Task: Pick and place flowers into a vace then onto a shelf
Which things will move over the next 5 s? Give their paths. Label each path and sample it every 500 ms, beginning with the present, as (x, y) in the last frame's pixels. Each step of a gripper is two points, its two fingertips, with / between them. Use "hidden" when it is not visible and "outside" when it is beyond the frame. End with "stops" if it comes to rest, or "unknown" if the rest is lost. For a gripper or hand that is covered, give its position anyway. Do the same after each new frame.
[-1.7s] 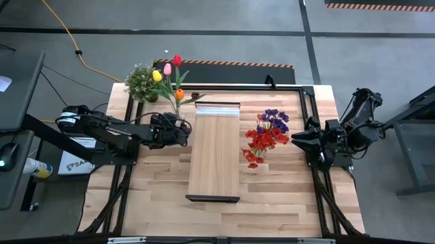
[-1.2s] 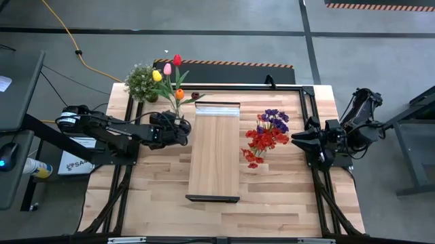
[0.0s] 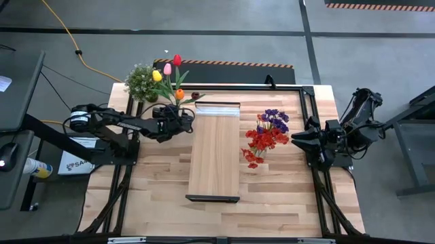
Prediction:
glass vase with colorful tulips: (175, 91) (177, 92) (177, 93) (170, 90) (166, 84) (190, 85) (206, 90) (216, 94) stops
robot's left gripper: (170, 105)/(184, 109) (173, 105)/(181, 108) (172, 105)/(180, 107) (168, 98)/(177, 100) (173, 88)/(182, 92) (204, 94)/(212, 100) (212, 102)/(219, 108) (216, 108)/(223, 114) (213, 110)/(221, 116) (213, 111)/(222, 118) (210, 110)/(223, 120)

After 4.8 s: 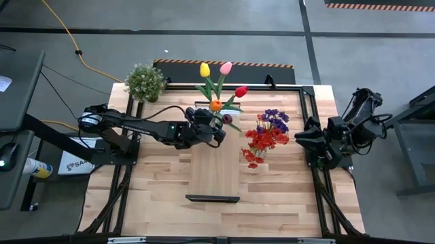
robot's left gripper: (210, 111)/(223, 120) (210, 110)/(223, 120) (211, 111)/(223, 121) (210, 109)/(223, 119) (209, 107)/(223, 119) (209, 109)/(223, 120) (208, 110)/(223, 123) (204, 113)/(218, 127) (199, 127)/(210, 145) (195, 132)/(205, 152) (193, 132)/(204, 151)
robot's right gripper: (296, 140)/(294, 136) (296, 141)/(294, 137) (297, 142)/(294, 138) (297, 143)/(295, 139) (298, 144)/(295, 140) (298, 145)/(295, 141) (298, 145)/(295, 141) (299, 145)/(296, 141) (301, 152)/(297, 148) (296, 183)/(293, 180) (306, 196)/(305, 192)

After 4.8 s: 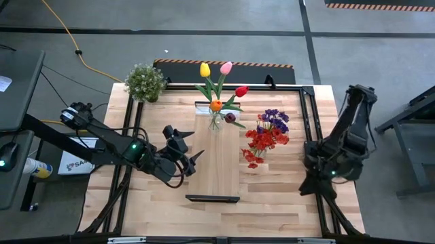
robot's right gripper: (301, 194)/(299, 191) (310, 188)/(308, 185) (309, 165)/(307, 162) (299, 152)/(299, 149) (297, 140)/(298, 137) (286, 147)/(288, 145) (276, 148)/(277, 145) (276, 145)/(278, 142) (276, 148)/(277, 146) (273, 150)/(275, 147) (270, 152)/(273, 144)

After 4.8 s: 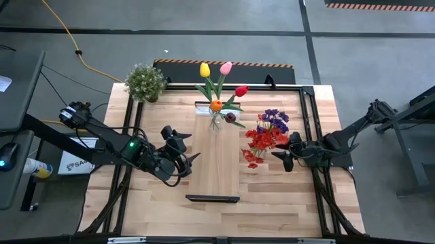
glass vase with red and purple flowers: (265, 138) (265, 138) (265, 138) (265, 137) (265, 134) (264, 130) (267, 128) (272, 130) (275, 136) (271, 150) (248, 163)
robot's left gripper: (191, 135)/(200, 154) (191, 135)/(200, 154) (191, 135)/(200, 154) (191, 135)/(199, 154) (190, 134)/(199, 153) (189, 134)/(198, 153) (177, 131)/(188, 148) (169, 130)/(181, 145) (169, 130)/(181, 145) (167, 130)/(179, 145) (154, 124)/(168, 138)
robot's right gripper: (271, 152)/(274, 146) (269, 151)/(272, 142) (264, 152)/(268, 142) (260, 149)/(264, 140) (258, 145)/(263, 136) (259, 143)/(262, 137) (257, 143)/(259, 137) (260, 145)/(260, 138) (264, 154)/(262, 147) (261, 167)/(259, 157) (239, 175)/(238, 164)

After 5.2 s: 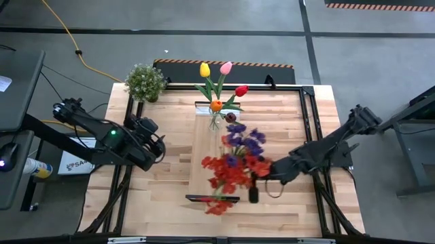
glass vase with red and purple flowers: (234, 166) (217, 167) (215, 167) stops
robot's left gripper: (152, 122)/(165, 136) (146, 116)/(158, 131) (144, 115)/(156, 130) (144, 114)/(156, 130) (144, 114)/(156, 130) (144, 114)/(156, 130) (144, 114)/(156, 130) (144, 114)/(156, 130) (144, 114)/(156, 130) (144, 114)/(156, 130) (144, 118)/(153, 135)
robot's right gripper: (227, 175)/(228, 164) (215, 177)/(216, 167) (214, 178)/(216, 168) (214, 178)/(217, 169) (214, 178)/(217, 168) (214, 179)/(217, 168) (214, 180)/(217, 169) (214, 181)/(218, 167) (216, 182)/(220, 166) (223, 182)/(227, 166) (250, 171)/(256, 155)

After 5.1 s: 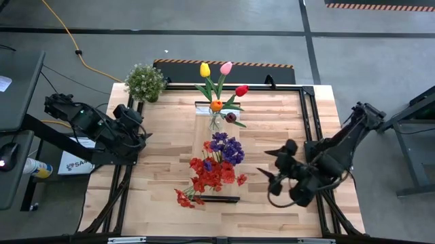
robot's left gripper: (143, 118)/(152, 135) (143, 120)/(151, 134) (154, 125)/(159, 141) (155, 126)/(160, 142) (164, 129)/(166, 146) (168, 123)/(170, 139) (167, 120)/(169, 135) (158, 122)/(157, 139) (159, 121)/(158, 138) (162, 123)/(162, 139) (166, 124)/(167, 140)
robot's right gripper: (256, 167)/(263, 152) (274, 170)/(279, 154) (277, 156)/(282, 141) (282, 160)/(280, 146) (292, 150)/(288, 136) (300, 140)/(296, 126) (300, 143)/(295, 128) (298, 145)/(294, 130) (288, 140)/(287, 127) (281, 134)/(282, 122) (277, 132)/(279, 120)

